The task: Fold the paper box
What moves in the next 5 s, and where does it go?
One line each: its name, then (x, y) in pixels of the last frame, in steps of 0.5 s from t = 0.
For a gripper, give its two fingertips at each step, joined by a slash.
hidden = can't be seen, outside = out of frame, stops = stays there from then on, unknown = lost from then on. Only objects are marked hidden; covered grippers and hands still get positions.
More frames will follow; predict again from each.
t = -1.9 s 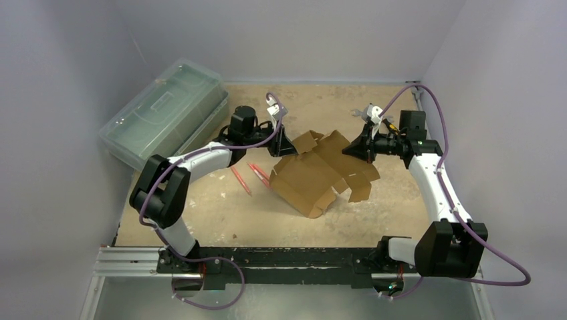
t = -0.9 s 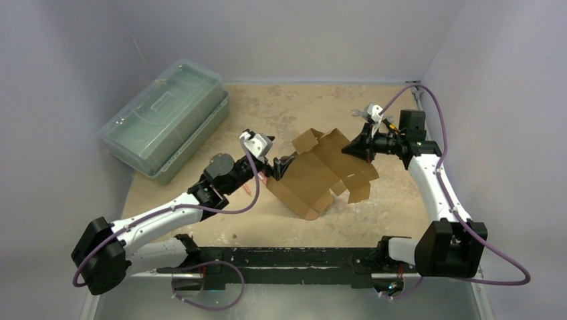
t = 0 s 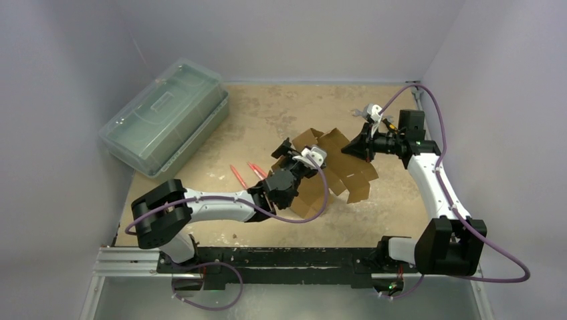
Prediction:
brown cardboard box: (319, 172) (319, 172) (319, 172) (317, 165) (318, 155) (319, 153) (320, 151) (320, 150) (321, 149) (320, 145) (313, 179)
robot's left gripper: (290, 137)/(312, 149) (295, 120)/(297, 121) (288, 120)/(309, 136) (247, 155)/(269, 160) (255, 180)/(273, 179) (269, 162)/(285, 163) (272, 162)/(283, 160) (283, 163)/(289, 162) (286, 159)/(287, 159) (285, 139)/(285, 139) (283, 154)/(283, 155)
robot's right gripper: (341, 149)/(341, 149) (341, 149)/(341, 149) (341, 149)/(341, 149) (345, 144)/(345, 144) (347, 141)/(348, 140) (348, 139)/(348, 139) (349, 138)/(349, 137) (350, 137)/(350, 137) (350, 138)/(351, 138) (353, 149)/(366, 137) (351, 145)/(361, 123)

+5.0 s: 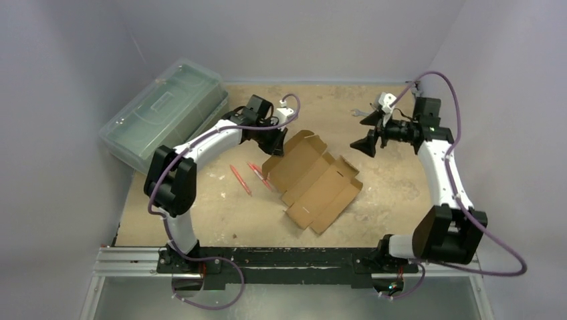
brown cardboard box: (313, 181) (316, 183) (318, 183) (317, 187) (317, 191) (318, 191) (319, 191) (315, 169) (309, 149) (313, 162) (319, 166)
robot's left gripper: (283, 154)/(284, 155) (290, 155)/(290, 156) (291, 155)/(291, 156) (268, 143)/(285, 159) (272, 147)/(284, 160) (282, 168)/(288, 175) (284, 169)/(288, 172) (285, 164)/(285, 165) (292, 119)/(293, 120) (299, 140)/(300, 141) (300, 140)/(300, 141)
robot's right gripper: (349, 144)/(359, 123) (328, 147)/(334, 132) (325, 148)/(327, 145) (325, 152)/(325, 152) (325, 155)/(325, 155) (327, 155)/(327, 155) (328, 155)/(328, 155) (328, 158)/(329, 150) (351, 152)/(362, 134) (353, 152)/(368, 140) (353, 157)/(366, 147)

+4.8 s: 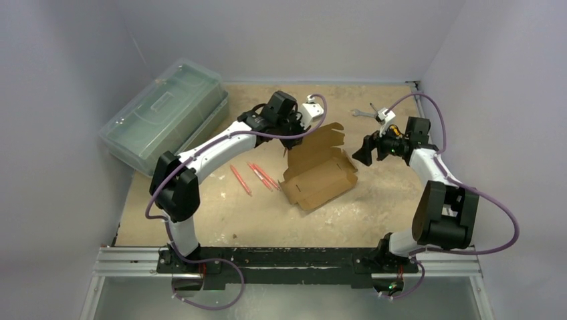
brown cardboard box: (319, 167) (319, 164) (319, 166) (318, 164) (318, 157) (313, 142) (312, 143) (314, 156) (314, 147) stops
robot's left gripper: (301, 142)/(301, 143) (299, 140)/(300, 140) (298, 142)/(299, 143) (298, 142)/(298, 143) (298, 138)/(299, 139) (299, 124)/(300, 125) (305, 128)/(305, 129) (300, 133)/(301, 134) (300, 120)/(301, 121) stops
robot's right gripper: (353, 155)/(367, 144) (352, 157)/(366, 147) (347, 158)/(359, 150) (354, 150)/(355, 150) (353, 140)/(353, 140) (350, 142)/(351, 142) (348, 135)/(349, 135) (350, 139)/(350, 139) (348, 133)/(348, 133) (346, 138)/(351, 135) (345, 132)/(352, 128)

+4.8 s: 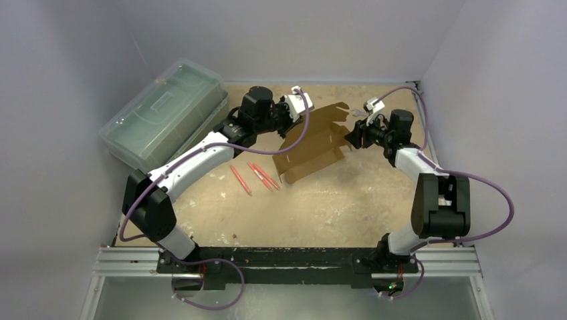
brown cardboard box: (312, 144) (313, 145) (311, 134) (311, 149) (310, 154) (309, 158) (309, 156) stops
red pen with white label: (260, 176) (260, 176) (260, 176) (260, 178) (260, 178) (260, 179) (253, 182) stops
robot's left gripper: (303, 119)/(303, 120) (305, 122)/(305, 123) (306, 121)/(306, 122) (303, 146)/(303, 147) (304, 148)/(304, 149) (304, 154)/(305, 155) (303, 152)/(304, 153) (302, 149)/(303, 150) stops
robot's right gripper: (345, 136)/(353, 131) (348, 131)/(349, 131) (349, 120)/(349, 120) (349, 131)/(349, 131) (346, 138)/(346, 138) (344, 143)/(344, 142) (340, 147)/(340, 147) (336, 148)/(336, 147) (332, 150)/(333, 150) (329, 153)/(331, 152) (334, 158)/(338, 156)

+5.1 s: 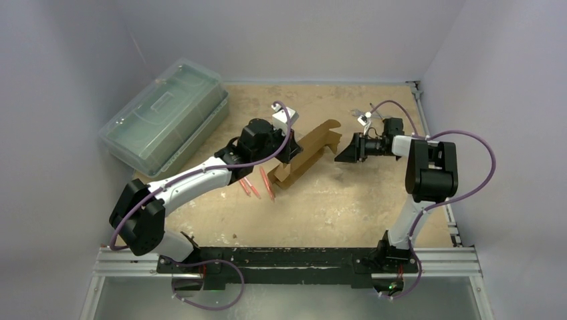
robot's right gripper: (335, 159)/(338, 157) (347, 144)/(351, 143) (331, 123)/(336, 122) (326, 137)/(331, 135) (324, 145)/(331, 141) (324, 146)/(331, 144) (330, 146)/(337, 147) (331, 147)/(338, 148) (331, 144)/(339, 143) (327, 146)/(334, 145) (333, 148)/(339, 149)

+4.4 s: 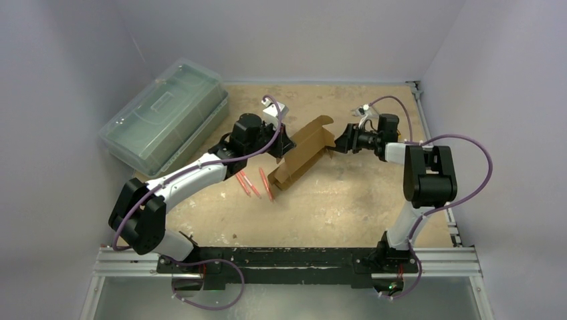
red pen: (266, 184) (266, 184) (266, 184) (266, 184) (267, 184) (269, 185) (272, 187) (275, 190) stops
robot's left gripper: (294, 144)/(295, 144) (294, 144)/(295, 145) (295, 145)/(295, 145) (295, 145)/(295, 145) (295, 145)/(295, 145) (293, 143)/(294, 144) (289, 140)/(290, 141) (280, 137)/(281, 137) stops
robot's right gripper: (327, 146)/(334, 145) (331, 148)/(337, 149) (341, 142)/(342, 142) (331, 130)/(332, 131) (330, 139)/(332, 139) (324, 142)/(328, 141) (323, 143)/(328, 141) (316, 136)/(321, 134) (314, 140)/(320, 138) (323, 133)/(333, 129) (334, 141)/(344, 137)

